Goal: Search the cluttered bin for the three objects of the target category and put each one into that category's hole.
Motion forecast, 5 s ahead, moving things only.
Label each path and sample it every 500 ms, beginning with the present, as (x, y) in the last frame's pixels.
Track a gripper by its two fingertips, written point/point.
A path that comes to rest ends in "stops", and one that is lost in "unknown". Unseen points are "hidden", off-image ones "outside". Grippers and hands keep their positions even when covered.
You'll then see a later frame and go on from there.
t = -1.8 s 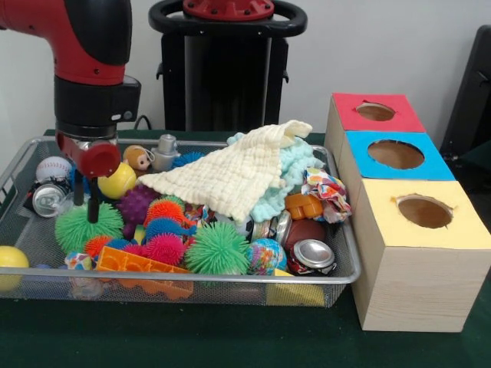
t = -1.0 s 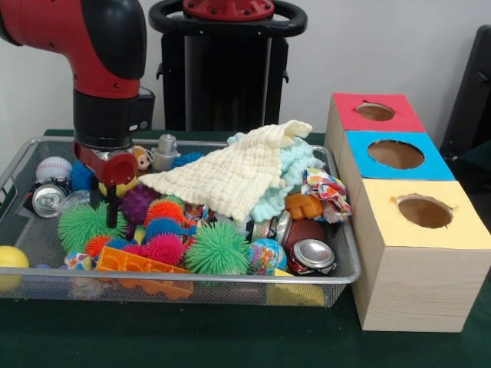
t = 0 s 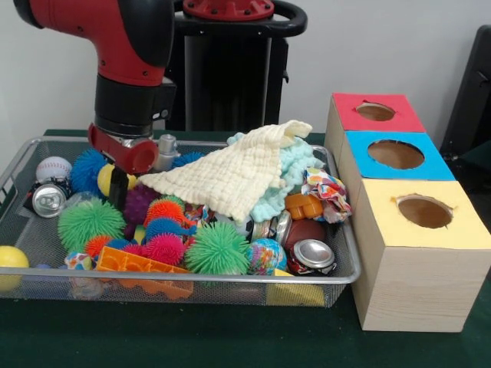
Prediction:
green spiky ball: (91, 227) (91, 226) (89, 227) (89, 229) (89, 231) (88, 230) (87, 229) (91, 209) (97, 189) (123, 174) (147, 170)
crushed clear plastic bottle: (83, 209) (83, 209) (82, 209) (76, 209) stops
gripper: (112, 203)/(112, 203) (105, 195)/(105, 195) (106, 198)/(90, 185) (102, 210)/(87, 197) (103, 223)/(88, 210) (95, 217)/(95, 217) (93, 214)/(93, 214) (97, 184)/(97, 184) (104, 162)/(104, 162) (131, 149)/(131, 149) (152, 146)/(152, 146)

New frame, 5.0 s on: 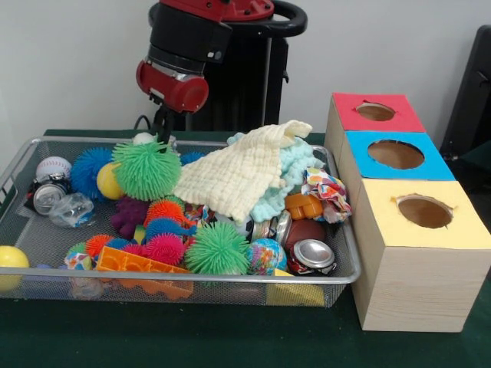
green spiky ball: (147, 170) (149, 175) (153, 174) (156, 172) (158, 170) stops
yellow tennis ball: (116, 181) (116, 181) (116, 180) (116, 180) (116, 179) (115, 179) (115, 179) (115, 179) (114, 182) (109, 188) (103, 196)
gripper: (152, 146)/(152, 146) (155, 153)/(155, 153) (159, 153)/(159, 153) (170, 157)/(156, 145) (169, 156)/(155, 144) (153, 139)/(141, 126) (141, 133)/(130, 120) (130, 153)/(121, 140) (126, 174)/(115, 162) (113, 178)/(102, 166) (103, 181)/(92, 169)

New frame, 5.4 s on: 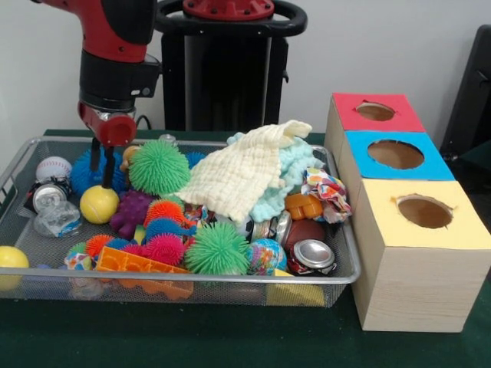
crushed clear plastic bottle: (58, 219) (58, 219) (58, 219) (58, 219) (57, 219) (57, 219) (58, 219) (55, 219) (46, 223) (39, 225) (40, 225)
gripper: (102, 181)/(92, 169) (98, 183)/(88, 170) (78, 189)/(68, 177) (78, 200)/(68, 187) (81, 214)/(71, 201) (72, 216)/(61, 202) (64, 212)/(52, 198) (57, 217)/(46, 203) (41, 220)/(29, 206) (36, 225)/(25, 211) (36, 226)/(24, 212)

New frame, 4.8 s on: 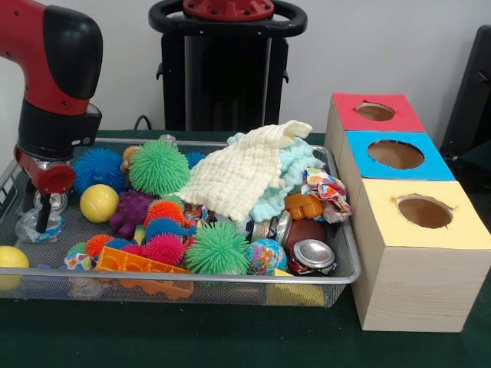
crushed clear plastic bottle: (40, 225) (40, 225) (40, 225) (40, 222) (48, 209) (61, 181) (96, 149) (199, 131) (288, 124) (326, 123) (348, 127)
gripper: (36, 225)/(24, 211) (35, 225)/(24, 212) (35, 225)/(24, 213) (33, 224)/(24, 213) (43, 209)/(33, 199) (53, 184)/(42, 174) (91, 143)/(76, 134) (192, 127)/(170, 119) (285, 120)/(260, 113) (325, 120)/(300, 113) (345, 124)/(321, 117)

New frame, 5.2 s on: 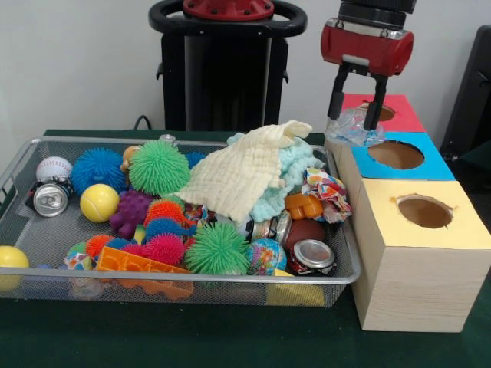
crushed clear plastic bottle: (355, 128) (373, 134) (374, 142) (369, 146) (374, 144) (387, 140) (396, 140) (398, 142) hidden hidden hidden
gripper: (356, 126)/(332, 118) (377, 131)/(353, 123) (374, 142)/(352, 133) (366, 144)/(345, 135) (372, 142)/(350, 132) (390, 136)/(368, 128) (397, 135)/(374, 127) (399, 137)/(372, 126) (395, 141)/(368, 131) (376, 146)/(349, 135) (318, 141)/(295, 129)

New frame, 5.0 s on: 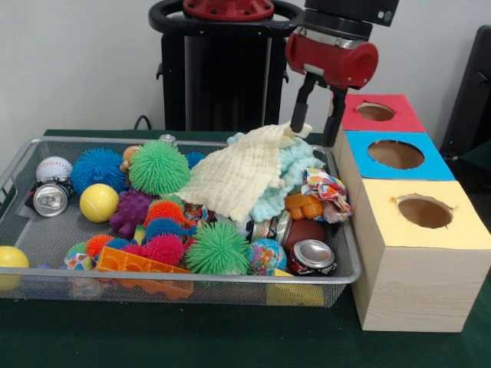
green spiky ball: (160, 168) (160, 168) (160, 168) (160, 168) (159, 168) (157, 168) (147, 167) (113, 172) (88, 176) (83, 179) hidden
yellow tennis ball: (100, 203) (100, 203) (99, 202) (99, 202) (99, 202) (98, 202) (95, 203) (88, 205) (78, 205) stops
cream cloth: (236, 170) (236, 170) (236, 170) (236, 170) (236, 171) (230, 173) (199, 174) (135, 167) (98, 169) (82, 173) (66, 173)
light blue cloth: (276, 173) (276, 173) (276, 173) (276, 173) (275, 173) (271, 172) (253, 167) (200, 163) (163, 167) (152, 167) (140, 168)
gripper: (308, 143)/(286, 132) (296, 175)/(275, 164) (296, 189)/(277, 178) (299, 195)/(280, 183) (295, 201)/(277, 188) (276, 202)/(259, 189) (211, 194)/(195, 181) (138, 187)/(124, 173) (114, 189)/(98, 175) (98, 192)/(81, 178) (65, 190)/(48, 175)

